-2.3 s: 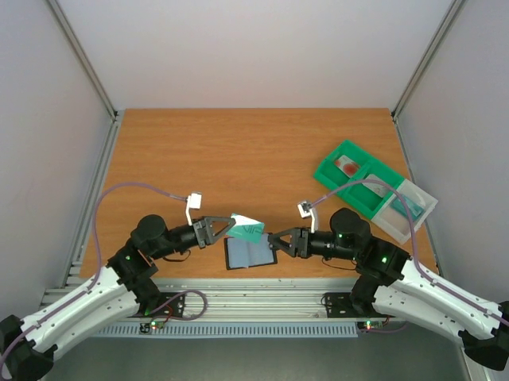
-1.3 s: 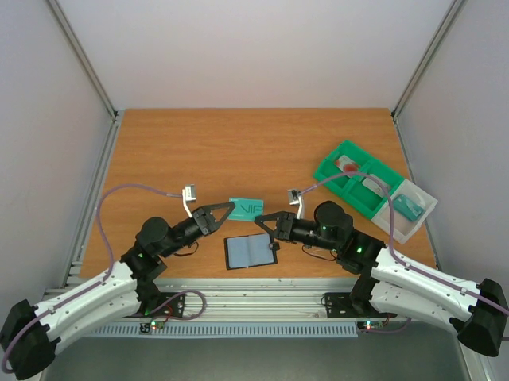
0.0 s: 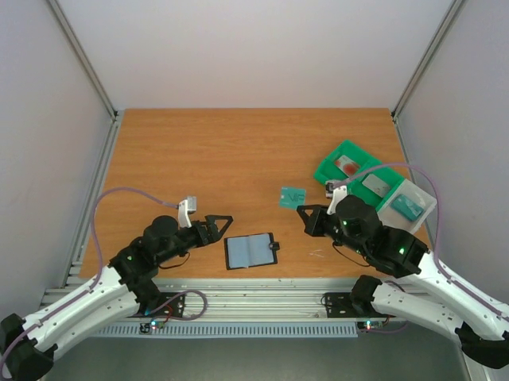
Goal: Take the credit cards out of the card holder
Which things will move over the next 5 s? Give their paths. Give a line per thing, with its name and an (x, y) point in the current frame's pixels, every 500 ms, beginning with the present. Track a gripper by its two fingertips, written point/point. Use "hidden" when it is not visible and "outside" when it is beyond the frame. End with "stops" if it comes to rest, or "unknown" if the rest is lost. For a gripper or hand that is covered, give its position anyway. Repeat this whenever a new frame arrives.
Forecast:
teal VIP credit card: (293, 198) (325, 185) (366, 179) (389, 192) (404, 205) stops
robot's left gripper: (214, 224)/(231, 220) (208, 229)/(227, 228) (205, 234)/(225, 234) (206, 236)/(226, 237) (207, 236)/(227, 237) (209, 238)/(231, 237) (211, 235)/(233, 235) (212, 232)/(235, 232) (212, 231)/(234, 232) stops
robot's right gripper: (297, 210)/(297, 210) (327, 196)/(327, 196) (366, 185)/(366, 185) (387, 185)/(387, 185) (402, 194)/(402, 194) (401, 198)/(401, 198) (397, 197)/(397, 197) (397, 195)/(397, 195) (397, 200)/(400, 201) (402, 202)/(406, 203) (407, 205)/(413, 206)

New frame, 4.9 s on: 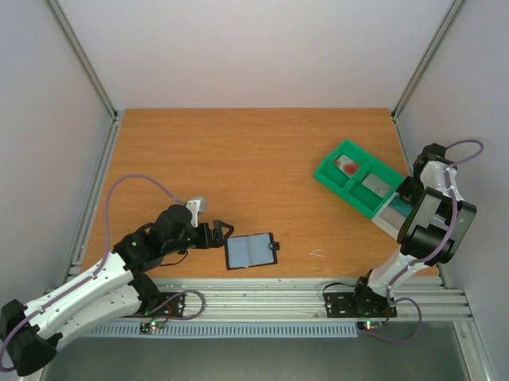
robot's left gripper: (209, 230)/(232, 231) (201, 230)/(226, 230) (200, 231)/(225, 230) (202, 234)/(226, 234) (221, 246)/(238, 244) (228, 252)/(237, 249) (232, 250)/(240, 248) (235, 249)/(240, 247) (235, 247)/(243, 244) (209, 224)/(234, 221) (183, 199)/(212, 202)
robot's right gripper: (406, 204)/(412, 206) (406, 209)/(414, 211) (403, 205)/(410, 207) (393, 192)/(402, 195) (345, 177)/(356, 179) (297, 220)/(306, 219) (272, 246)/(279, 244) (267, 254)/(272, 252) (269, 250)/(275, 248) (280, 222)/(297, 215) (293, 211)/(322, 197)

